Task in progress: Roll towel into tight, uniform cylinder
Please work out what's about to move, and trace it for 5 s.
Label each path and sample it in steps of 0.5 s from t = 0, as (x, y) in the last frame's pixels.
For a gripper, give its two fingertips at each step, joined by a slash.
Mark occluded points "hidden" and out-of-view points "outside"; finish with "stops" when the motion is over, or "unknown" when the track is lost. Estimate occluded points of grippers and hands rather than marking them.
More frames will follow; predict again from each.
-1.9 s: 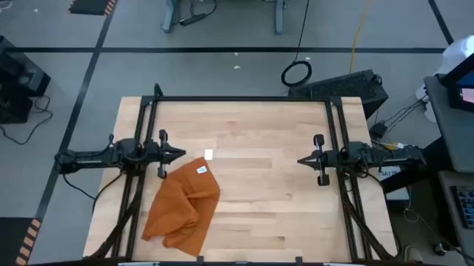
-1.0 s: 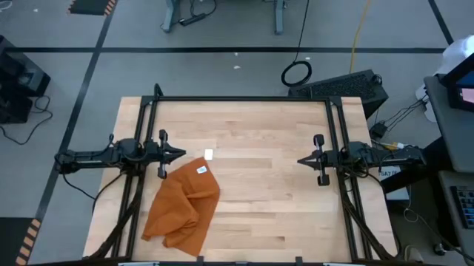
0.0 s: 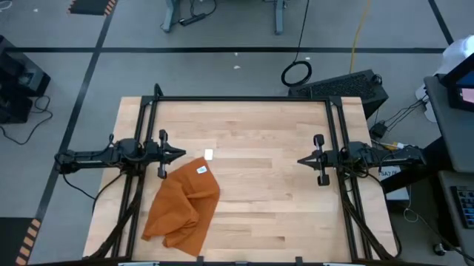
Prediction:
robot's left gripper: (186, 152)/(186, 154) (186, 152)/(186, 154) (186, 152)/(186, 154) (186, 152)/(186, 154) (186, 152)/(186, 154) (186, 152)/(186, 153) (186, 151)/(186, 153) (186, 151)/(186, 153) (182, 146)/(182, 148) (174, 141)/(173, 142) (189, 161)/(189, 163)
robot's right gripper: (297, 162)/(297, 162) (297, 162)/(297, 162) (297, 162)/(297, 162) (297, 159)/(297, 159) (298, 159)/(298, 159) (305, 149)/(305, 149) (297, 140)/(297, 140) (281, 144)/(281, 144) (266, 154)/(266, 154) (245, 168)/(245, 168) (228, 181)/(228, 181)

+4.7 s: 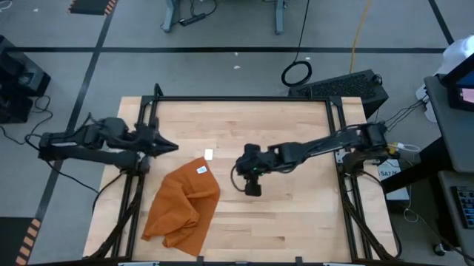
orange towel: (183, 207) (183, 207) (183, 207) (184, 205) (194, 204) (208, 200) (222, 195) (226, 197) (227, 196) (227, 194) (228, 192)
robot's left gripper: (180, 147)/(180, 149) (193, 162)/(193, 164) (194, 173)/(194, 174) (194, 178)/(194, 180) (196, 181)/(195, 182) (199, 184)/(199, 186) (191, 187)/(191, 189) (196, 185)/(196, 187) (198, 218)/(197, 221) (204, 206)/(202, 213) (205, 199)/(204, 200)
robot's right gripper: (238, 175)/(238, 175) (217, 185)/(217, 184) (216, 193)/(218, 186) (216, 192)/(218, 185) (227, 188)/(227, 187) (249, 172)/(249, 171) (253, 182)/(253, 181) (258, 200)/(260, 195) (240, 220)/(242, 213) (236, 214)/(237, 209) (236, 213)/(237, 209)

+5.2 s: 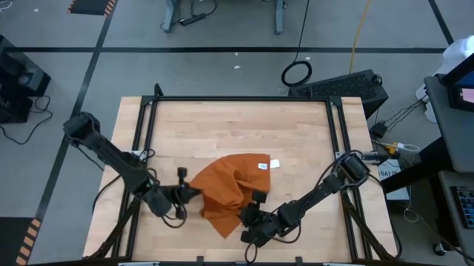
robot's left gripper: (203, 190)/(203, 191) (193, 165)/(193, 166) (185, 149)/(186, 150) (187, 160)/(188, 161) (191, 169)/(193, 177) (191, 157)/(195, 167) (192, 153)/(195, 163) (196, 150)/(199, 159) (205, 153)/(206, 163) (209, 149)/(211, 159) (204, 142)/(207, 152)
robot's right gripper: (236, 213)/(238, 208) (238, 212)/(240, 208) (254, 216)/(256, 211) (262, 210)/(264, 206) (255, 181)/(258, 178) (260, 150)/(265, 145) (258, 145)/(266, 140) (259, 147)/(260, 146) (251, 144)/(251, 144) (249, 140)/(249, 140) (253, 152)/(253, 152)

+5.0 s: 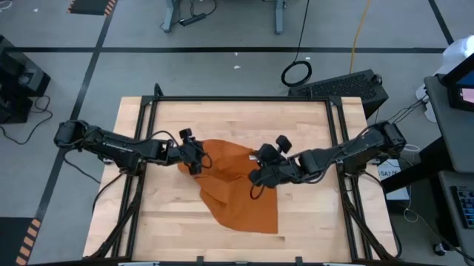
orange towel: (235, 185) (235, 185) (235, 185) (235, 185) (235, 185) (234, 177) (228, 159) (228, 152) (236, 154) (239, 153) (246, 155)
robot's left gripper: (204, 142)/(207, 152) (188, 134)/(192, 141) (184, 132)/(190, 141) (185, 135)/(189, 141) (189, 142)/(189, 142) (192, 133)/(192, 133) (179, 134)/(179, 134) (179, 122)/(179, 122) (178, 100)/(178, 100) (214, 103)/(214, 103) (225, 118)/(225, 118)
robot's right gripper: (253, 152)/(253, 152) (253, 155)/(253, 155) (253, 156)/(253, 156) (253, 156)/(253, 156) (252, 157)/(252, 157) (256, 139)/(256, 139) (248, 141)/(248, 141) (264, 127)/(264, 127) (280, 126)/(280, 126) (290, 121)/(290, 121) (286, 134)/(286, 134)

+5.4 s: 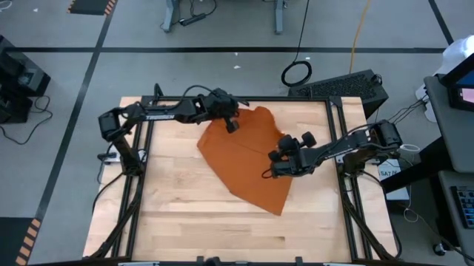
orange towel: (251, 157) (251, 158) (251, 159) (256, 160) (261, 161) (262, 160) (260, 160) (258, 160) stops
robot's left gripper: (237, 108)/(237, 108) (219, 115)/(223, 124) (194, 141)/(199, 151) (211, 150)/(211, 150) (239, 128)/(240, 128) (237, 133)/(239, 140) (218, 143)/(221, 152) (212, 154)/(213, 161) (238, 145)/(238, 146) (232, 149)/(233, 150) (229, 168)/(229, 169)
robot's right gripper: (286, 136)/(286, 136) (289, 135)/(289, 135) (289, 136)/(289, 136) (286, 139)/(290, 136) (282, 139)/(287, 136) (273, 155)/(277, 151) (261, 174)/(265, 169) (254, 190)/(257, 185) (247, 191)/(250, 186) (243, 197)/(246, 185) (246, 185)/(246, 184)

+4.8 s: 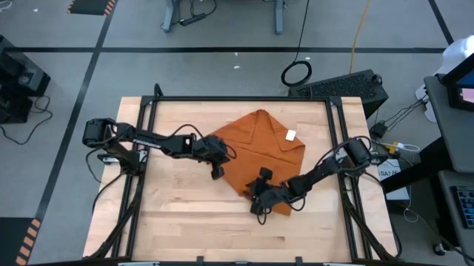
orange towel: (256, 160) (257, 153) (259, 149) (260, 149) (260, 149) (260, 149) (259, 150) (257, 155) stops
robot's left gripper: (229, 160)/(229, 161) (228, 171)/(228, 172) (225, 164)/(225, 165) (227, 144)/(229, 150) (228, 159)/(228, 166) (229, 156)/(229, 156) (220, 161)/(220, 161) (211, 164)/(211, 168) (229, 189)/(228, 194) (228, 181)/(227, 186) (226, 180)/(226, 182)
robot's right gripper: (244, 191)/(246, 185) (251, 170)/(251, 169) (263, 157)/(263, 157) (267, 157)/(267, 157) (267, 154)/(267, 154) (266, 154)/(266, 154) (262, 161)/(262, 161) (259, 174)/(260, 172) (259, 169)/(263, 165) stops

